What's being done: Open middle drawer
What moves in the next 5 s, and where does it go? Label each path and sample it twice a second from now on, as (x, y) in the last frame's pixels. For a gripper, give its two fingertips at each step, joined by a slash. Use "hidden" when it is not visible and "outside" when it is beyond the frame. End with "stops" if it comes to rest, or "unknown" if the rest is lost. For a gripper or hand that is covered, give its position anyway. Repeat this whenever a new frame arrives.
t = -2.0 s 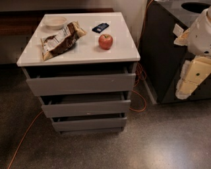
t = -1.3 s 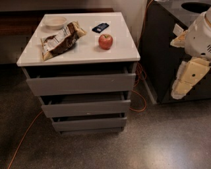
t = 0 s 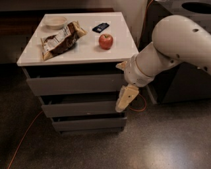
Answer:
robot gripper: (117, 66)/(118, 110) (103, 76)/(107, 119) (96, 85)/(103, 126) (95, 86)/(102, 126) (92, 91)/(100, 130) (87, 98)/(95, 135) (83, 102)/(91, 137) (82, 104)/(90, 137) (84, 105)/(91, 135) (85, 104)/(91, 133) (85, 101)/(90, 129)

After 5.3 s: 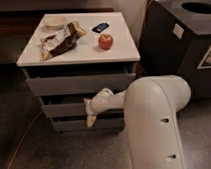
robot gripper: (84, 99)/(89, 127) (84, 98)/(88, 125) (84, 99)/(86, 119) (84, 101)/(85, 113) (84, 102)/(85, 111) stops

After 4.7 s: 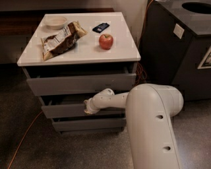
gray middle drawer: (86, 104) (86, 104) (86, 104) (86, 104) (86, 105) (86, 107) (86, 109) (86, 109) (86, 109) (86, 110) (86, 112)
robot gripper: (84, 102)/(85, 111) (84, 102)/(85, 111) (85, 102)/(85, 114) (84, 102)/(85, 118) (83, 104)/(83, 121) (82, 107)/(81, 122) (79, 112)/(80, 119) (79, 112)/(80, 119) (79, 112)/(80, 119) (79, 114)/(79, 121) (78, 117)/(78, 123)

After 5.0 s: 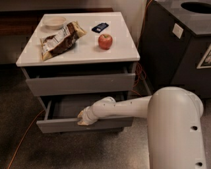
robot gripper: (78, 117)/(78, 123) (74, 108)/(76, 134) (73, 102)/(75, 136) (73, 106)/(75, 126) (75, 111)/(75, 114) (77, 111)/(77, 112) (78, 112)/(78, 113) (78, 113)/(79, 115) (78, 114)/(78, 116) stops

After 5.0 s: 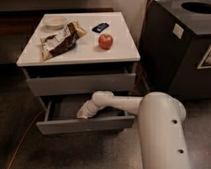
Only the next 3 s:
gray middle drawer: (86, 113) (86, 114) (86, 116) (86, 118) (86, 121) (86, 123) (85, 125)
robot gripper: (77, 116)/(78, 117) (77, 117)/(77, 119) (76, 121)/(76, 123) (74, 125)/(74, 127) (73, 130)/(73, 132) (72, 133)/(72, 135) (72, 137)/(72, 140)

